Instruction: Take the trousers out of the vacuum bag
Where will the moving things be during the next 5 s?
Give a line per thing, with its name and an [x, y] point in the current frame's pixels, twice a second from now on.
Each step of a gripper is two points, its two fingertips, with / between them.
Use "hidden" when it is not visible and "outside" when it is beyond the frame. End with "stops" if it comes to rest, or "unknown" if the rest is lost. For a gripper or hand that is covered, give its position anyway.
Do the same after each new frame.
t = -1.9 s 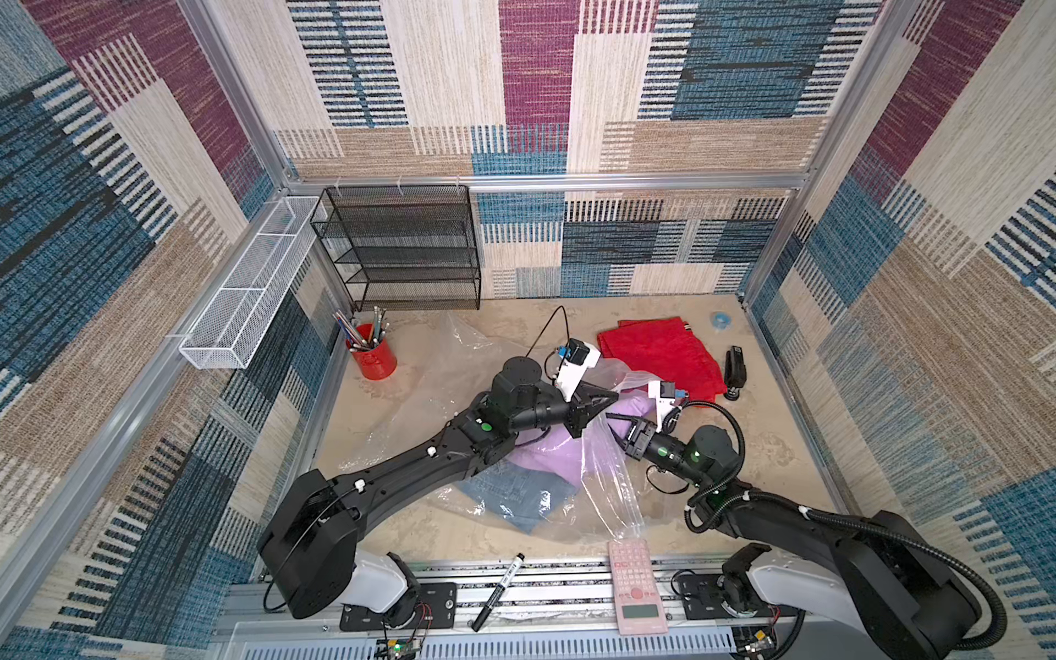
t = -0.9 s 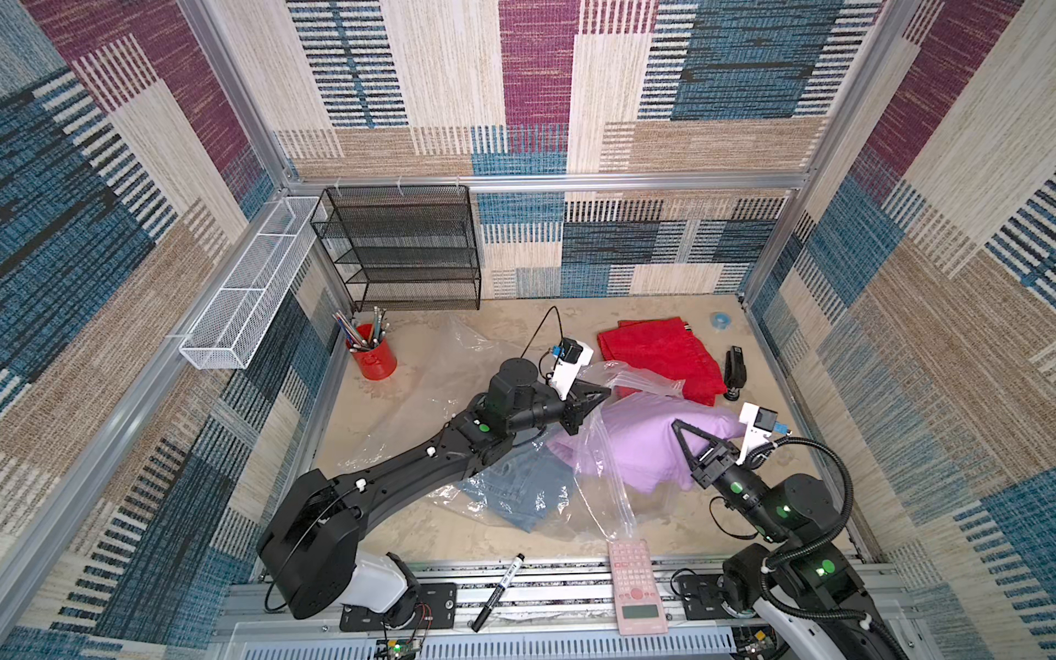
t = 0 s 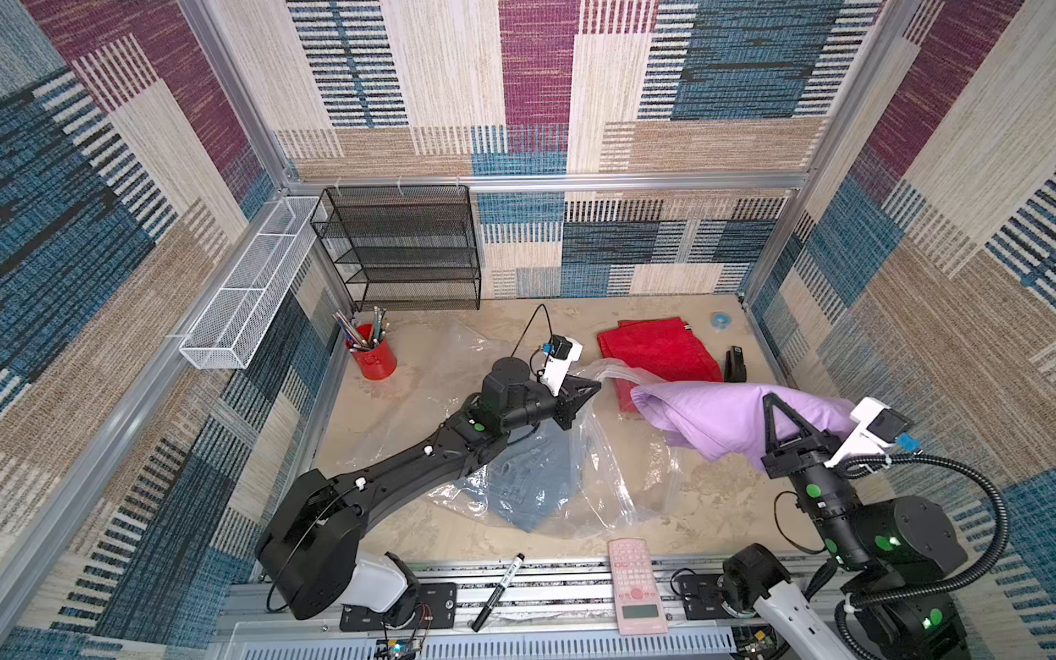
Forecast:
folded purple trousers: [731, 421] [699, 384] [681, 355] [666, 329] [651, 302] [647, 330] [646, 360] [649, 371] stops
robot's left gripper: [599, 385]/[599, 385] [592, 389]/[592, 389] [579, 398]/[579, 398] [572, 402]/[572, 402] [573, 400]/[573, 400] [577, 396]/[577, 397] [579, 395]/[579, 395] [580, 395]/[581, 396] [581, 394]/[582, 394] [586, 393]/[587, 393] [598, 393]/[598, 393]
robot's right gripper: [765, 395]/[767, 395] [723, 352]/[726, 352] [722, 305]/[725, 306] [686, 258]/[688, 259] [673, 261]/[674, 262] [665, 316]/[666, 317] [661, 353]/[662, 354] [666, 370]/[680, 387] [693, 352]/[712, 365] [662, 382]/[670, 391] [703, 372]/[721, 374]

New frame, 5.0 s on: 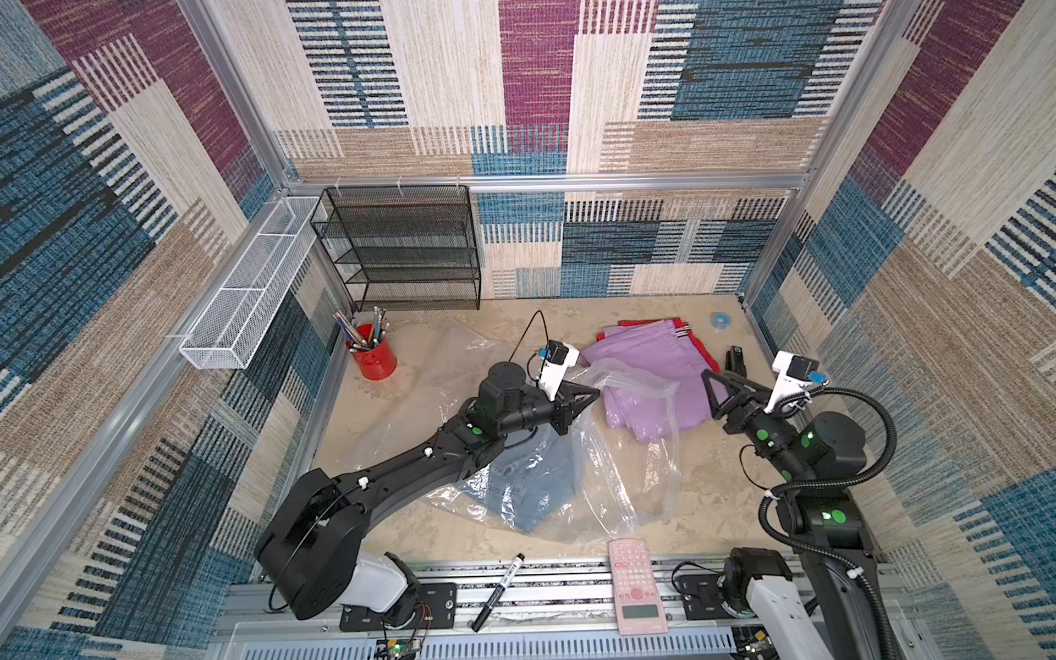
robot's left gripper: [598, 393]/[598, 393] [598, 389]/[598, 390] [605, 398]/[605, 399] [614, 409]/[614, 410] [614, 411]/[614, 412] [613, 411]/[613, 411] [614, 411]/[614, 411] [616, 411]/[616, 411] [622, 407]/[622, 408] [630, 409]/[630, 409] [634, 410]/[635, 410]
robot's right gripper: [703, 372]/[721, 374] [653, 449]/[657, 452] [616, 464]/[625, 475] [595, 463]/[607, 479] [574, 462]/[589, 478] [565, 455]/[580, 471] [549, 449]/[567, 465] [544, 445]/[561, 463] [545, 447]/[556, 465] [534, 442]/[543, 458] [530, 443]/[535, 456]

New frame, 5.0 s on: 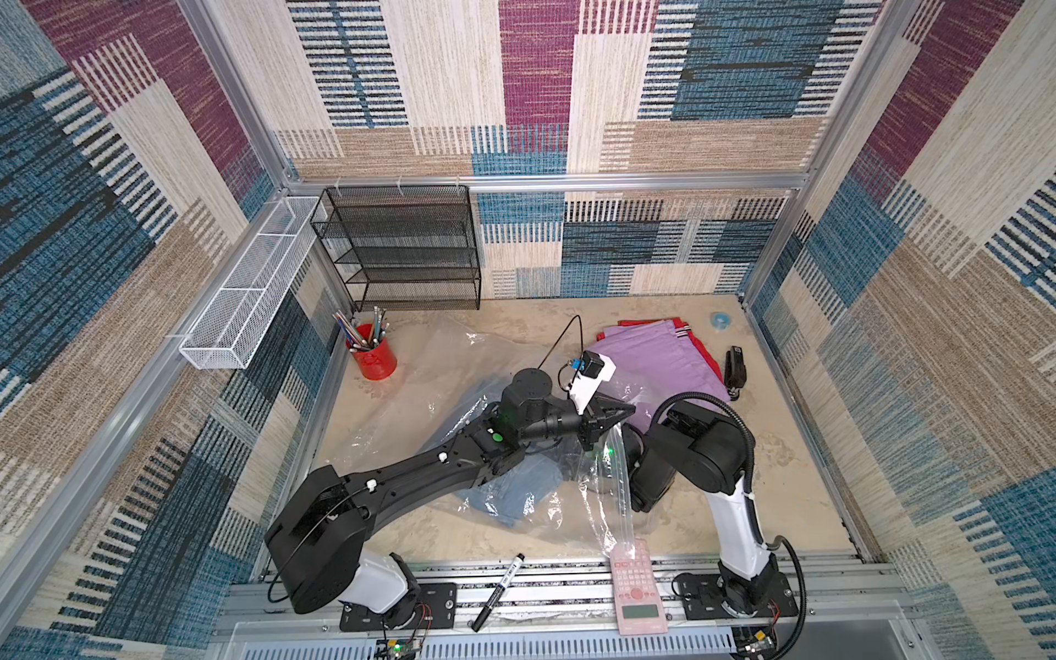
clear plastic vacuum bag: [505, 439] [505, 439] [507, 441] [512, 441] [514, 441] [513, 441] [507, 439] [502, 437] [505, 438] [513, 438] [527, 440]
folded blue jeans: [505, 452] [506, 453] [512, 455] [536, 467] [540, 474] [540, 472] [534, 465] [532, 462] [552, 462] [595, 461] [643, 457]
robot's left gripper: [634, 410]/[635, 410] [635, 410]/[636, 411] [633, 413]/[634, 413] [631, 411]/[632, 412] [631, 411]/[632, 412] [630, 410]/[630, 411] [629, 409]/[629, 410] [627, 412]/[627, 413] [625, 414]/[625, 414] [620, 404]/[621, 405] [612, 399]/[613, 400]
robot's right gripper: [530, 443]/[535, 456] [529, 445]/[531, 451] [539, 453]/[540, 455] [567, 452]/[568, 454] [573, 469]/[580, 479] [566, 453]/[572, 468] [558, 446]/[566, 459] [557, 448]/[560, 453] [568, 443]/[570, 445] [608, 449]/[610, 451] [653, 442]/[657, 444]

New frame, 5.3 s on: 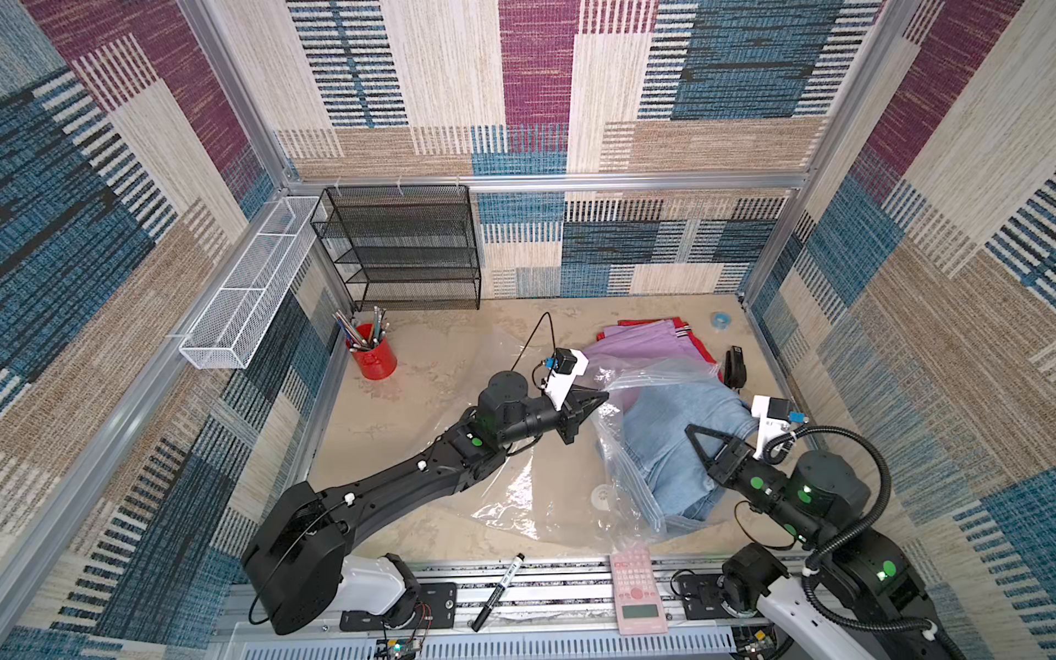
clear plastic vacuum bag: [548, 444] [536, 442] [515, 454] [520, 457] [516, 459] [520, 451] [530, 438] [530, 428] [521, 421] [513, 414] [505, 421]
folded blue jeans: [680, 446] [652, 450] [614, 450] [633, 449] [634, 446] [642, 435] [661, 420] [673, 416] [680, 418] [688, 421] [678, 382]
robot's left gripper: [606, 395]/[607, 395] [618, 401]/[618, 402] [631, 411]/[631, 412] [628, 413]/[629, 413] [626, 427]/[626, 427] [620, 430]/[621, 430] [622, 424]/[622, 425] [616, 416]/[616, 417] [610, 399]/[610, 399] [604, 395]/[605, 395] [584, 403]/[584, 403]
robot's right gripper: [688, 427]/[692, 429] [657, 430]/[661, 432] [622, 424]/[626, 426] [654, 422]/[658, 423] [639, 425]/[643, 426] [660, 401]/[664, 402] [660, 404]/[664, 405] [677, 398]/[682, 399] [691, 397]/[695, 397] [706, 394]/[709, 393] [692, 351]/[697, 351]

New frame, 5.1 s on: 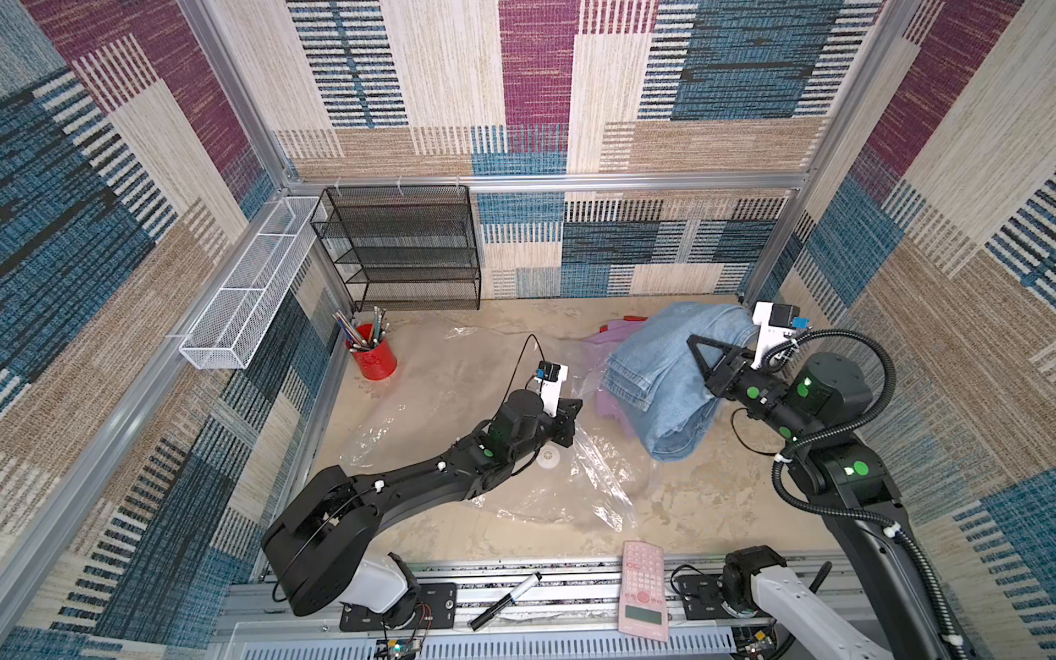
clear plastic vacuum bag: [503, 422] [495, 433] [489, 438] [489, 438] [489, 438] [490, 437] stops
folded blue jeans: [676, 375] [685, 339] [673, 317] [664, 328] [656, 345] [648, 363] [649, 368] [650, 373] stops
robot's left gripper: [581, 404]/[582, 404] [575, 412]/[575, 412] [567, 411]/[568, 412] [553, 410]/[554, 411] [546, 404]/[547, 405] [546, 402]/[547, 402] [550, 400]/[550, 400] [558, 395]/[559, 395] [569, 393]/[569, 393] [589, 408]/[591, 409] [604, 388]/[631, 415]
robot's right gripper: [692, 337]/[697, 338] [708, 296]/[712, 297] [693, 285]/[695, 287] [680, 284]/[681, 286] [656, 303]/[658, 305] [660, 352]/[662, 354] [664, 376]/[673, 388] [677, 373]/[697, 389] [693, 370]/[713, 382] [677, 365]/[690, 374] [675, 368]/[688, 376]

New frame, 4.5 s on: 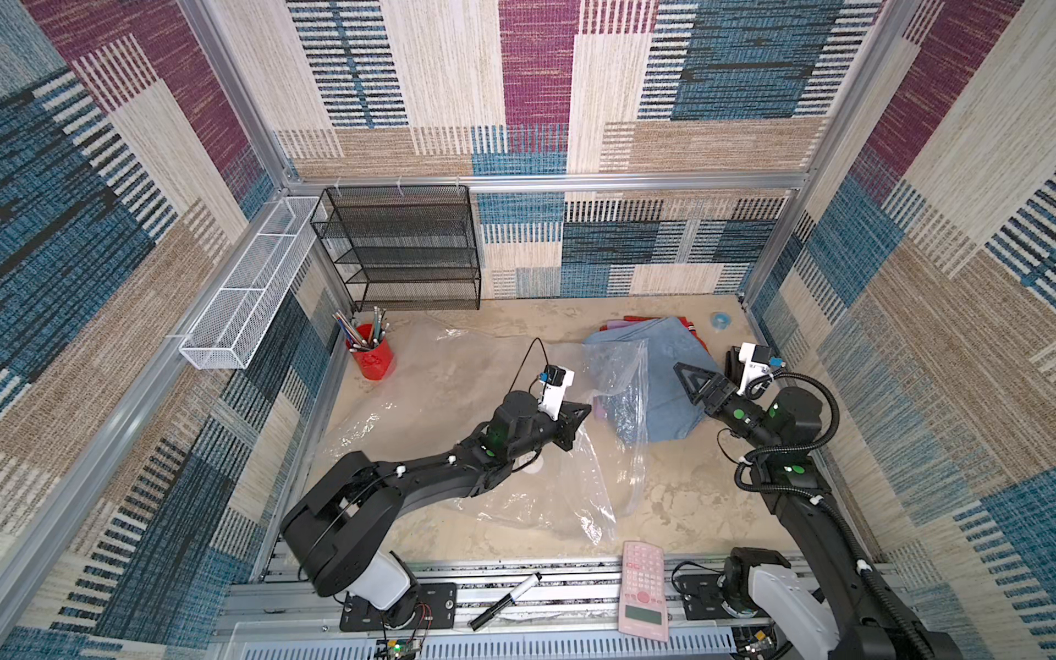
robot's left gripper: [589, 408]/[590, 409] [604, 389]/[631, 415] [602, 405]/[602, 406] [626, 422]/[627, 423] [630, 410]/[631, 410] [603, 387]/[614, 395] [585, 388]/[595, 397] [567, 389]/[578, 397] [441, 385]/[483, 387] [387, 416]/[427, 412] [386, 412]/[425, 406]
robot's right gripper: [677, 365]/[690, 374] [675, 368]/[688, 376] [673, 370]/[686, 377] [675, 370]/[687, 376] [665, 367]/[682, 376] [648, 372]/[664, 377] [644, 353]/[647, 354] [638, 348]/[654, 353] [693, 337]/[730, 341] [707, 358]/[750, 368] [705, 369]/[748, 381]

